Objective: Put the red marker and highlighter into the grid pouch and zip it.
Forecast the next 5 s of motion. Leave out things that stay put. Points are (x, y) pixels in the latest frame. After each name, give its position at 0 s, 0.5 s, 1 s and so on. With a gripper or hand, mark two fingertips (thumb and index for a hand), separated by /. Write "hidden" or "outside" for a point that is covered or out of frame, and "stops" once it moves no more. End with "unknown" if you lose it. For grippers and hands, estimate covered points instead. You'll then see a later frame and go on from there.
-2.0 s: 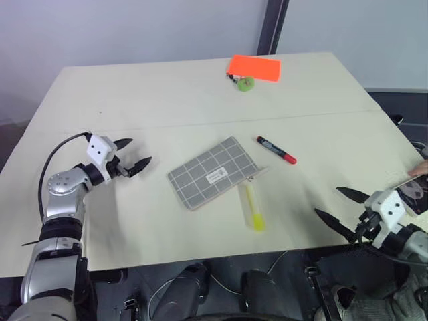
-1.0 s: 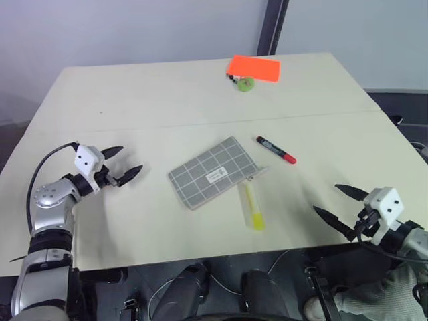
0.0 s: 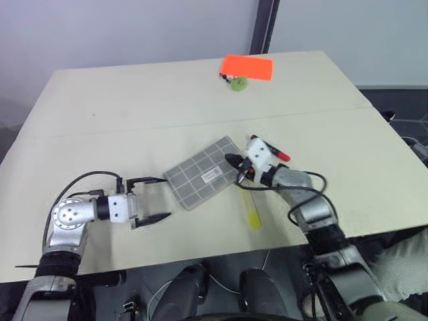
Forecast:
grey grid pouch: (208, 172) (205, 172) (202, 169) (198, 157) (203, 150) (204, 150) (201, 152) (199, 153) (197, 152) (197, 150) (199, 148)
left gripper: (167, 180)/(171, 213) (183, 173)/(184, 204) (190, 179)/(187, 190) (186, 169)/(185, 174) (188, 159)/(187, 165) (188, 160)/(187, 166) (187, 163)/(185, 169) (187, 165)/(185, 171) (185, 165)/(183, 171) (185, 162)/(183, 168) (185, 160)/(184, 166)
right gripper: (226, 154)/(224, 157) (229, 156)/(227, 158) (232, 152)/(225, 159) (260, 148)/(244, 163) (249, 139)/(233, 161) (233, 152)/(229, 154) (195, 170)/(192, 173) (184, 171)/(179, 184) (219, 165)/(210, 197) (257, 166)/(238, 186) (250, 193)/(235, 209)

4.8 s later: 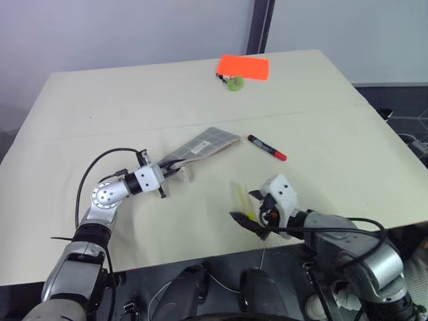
grey grid pouch: (199, 148) (197, 148) (198, 151) (203, 157) (204, 162) (207, 158) (209, 154) stops
yellow highlighter: (247, 205) (253, 200) (247, 182) (226, 172) (211, 166) hidden hidden hidden hidden hidden hidden
red and black marker: (267, 148) (269, 149) (268, 149) (269, 149) (270, 149) (267, 148) (265, 148) (261, 153) (257, 160) (253, 158) (256, 160)
left gripper: (186, 159)/(185, 165) (184, 161)/(183, 167) (185, 165)/(184, 171) (188, 168)/(186, 175) (189, 169)/(187, 175) (185, 165)/(183, 172) (187, 162)/(185, 169) stops
right gripper: (248, 193)/(229, 213) (253, 193)/(242, 203) (248, 176)/(241, 183) (229, 166)/(224, 173) (212, 161)/(206, 170) (248, 139)/(233, 168) (274, 139)/(254, 159) (271, 148)/(257, 161) (263, 156)/(256, 166) (257, 156)/(255, 163) (260, 157)/(257, 165)
human hand: outside outside outside outside (406, 233)/(411, 239) (413, 242)/(417, 250) (408, 237)/(411, 243) (407, 236)/(411, 243) (408, 237)/(413, 247) stops

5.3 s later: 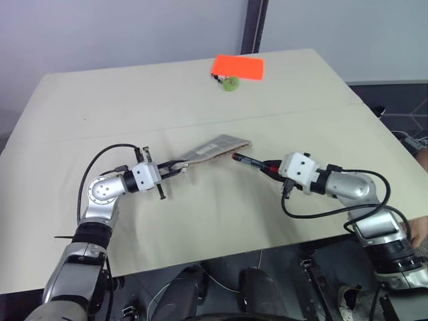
grey grid pouch: (209, 151) (209, 151) (213, 154) (216, 156) (217, 162) (227, 160) (232, 164) (238, 164) (235, 162) (228, 161) (220, 160)
red and black marker: (258, 165) (254, 164) (251, 159) (230, 161) (218, 166) (219, 162) hidden hidden hidden hidden hidden
left gripper: (189, 160)/(187, 167) (189, 160)/(187, 167) (193, 163)/(191, 170) (198, 163)/(195, 171) (204, 167)/(201, 174) (206, 168)/(203, 175) (215, 174)/(211, 180) (221, 171)/(217, 177) (219, 169)/(215, 175) (206, 165)/(207, 170) (168, 146)/(177, 157)
right gripper: (262, 161)/(259, 169) (259, 162)/(257, 169) (257, 158)/(255, 165) (236, 158)/(234, 166) (225, 157)/(221, 170) (244, 148)/(235, 180) (239, 190)/(226, 214) (222, 175)/(205, 186) (225, 177)/(220, 180) (282, 171)/(280, 173) (308, 172)/(294, 182)
human hand: (409, 237)/(413, 247) (412, 241)/(417, 252) (411, 241)/(415, 252) (394, 238)/(399, 250) (396, 242)/(400, 252) (410, 244)/(416, 256) (407, 243)/(414, 256) (403, 243)/(415, 256) (403, 243)/(415, 256) outside outside

